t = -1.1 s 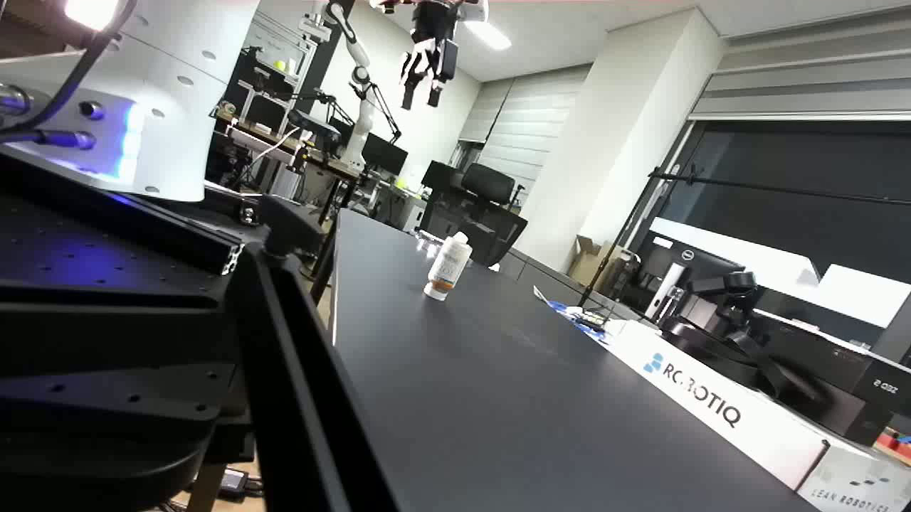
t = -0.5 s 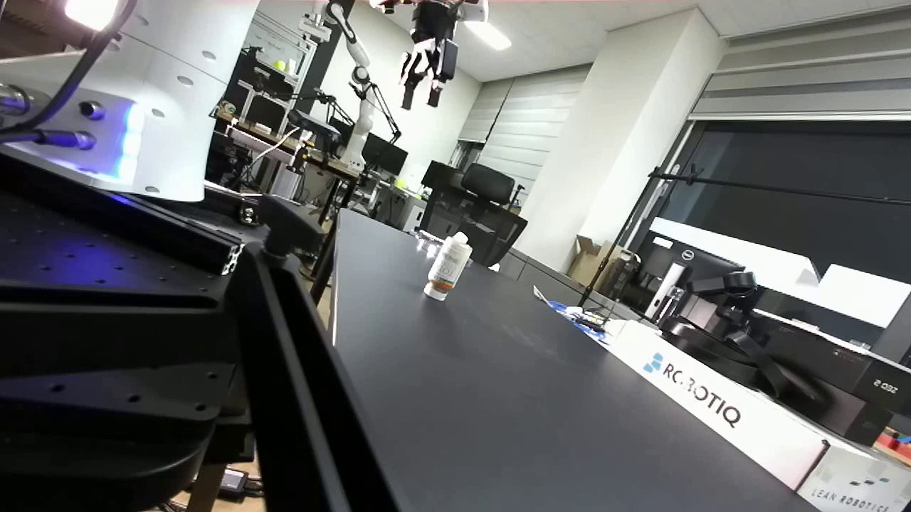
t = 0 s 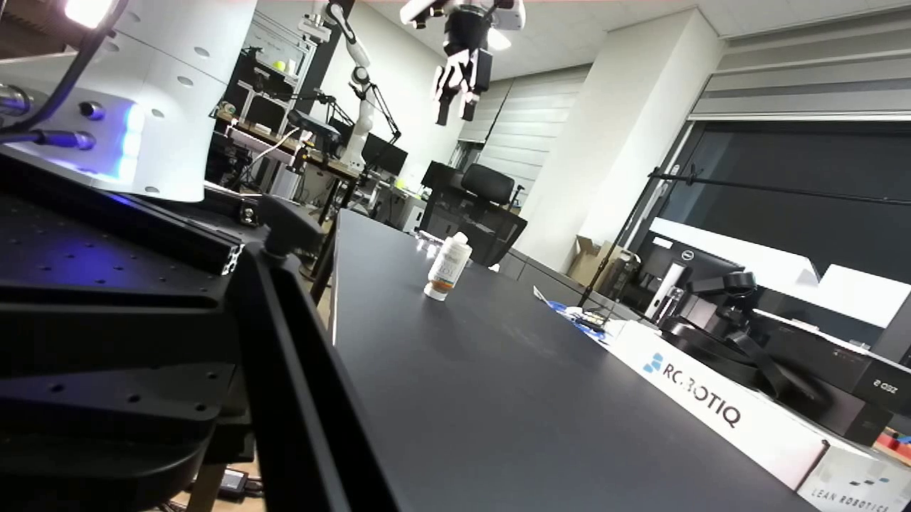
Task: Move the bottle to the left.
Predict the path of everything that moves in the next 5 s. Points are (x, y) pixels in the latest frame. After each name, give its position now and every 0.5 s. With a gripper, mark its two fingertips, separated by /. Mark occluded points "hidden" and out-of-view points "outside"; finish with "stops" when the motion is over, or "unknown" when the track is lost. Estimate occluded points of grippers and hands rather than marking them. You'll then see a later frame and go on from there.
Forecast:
small white bottle: (448, 266) (448, 266) (448, 266) (449, 264) (458, 236) (467, 208) (477, 192) (487, 194) (495, 196) (480, 196) (464, 194)
black two-finger gripper: (441, 124)/(467, 119) (465, 185)/(489, 184) (463, 220)/(484, 225) (456, 238)/(472, 245) (463, 210)/(479, 216) (471, 182)/(485, 187) (479, 166)/(493, 170) (488, 169)/(503, 173) (495, 172)/(510, 177) (479, 175)/(494, 180) (464, 174)/(478, 180)

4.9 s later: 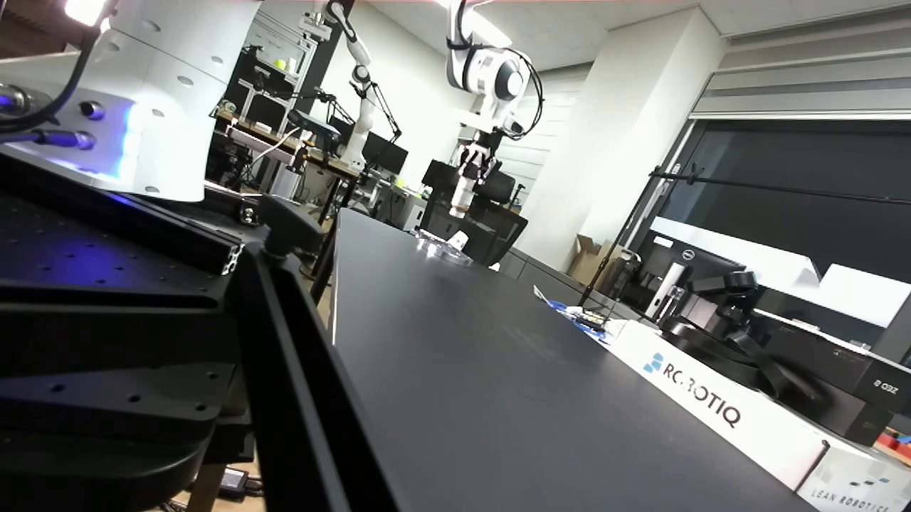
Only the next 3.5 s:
small white bottle: (464, 193) (466, 197) (471, 212) (461, 217) (464, 223) (461, 231) stops
black two-finger gripper: (464, 174)/(478, 179) (465, 178)/(480, 183) (470, 195)/(484, 201) (460, 200)/(474, 205) (462, 206)/(476, 212) (460, 214)/(474, 219) stops

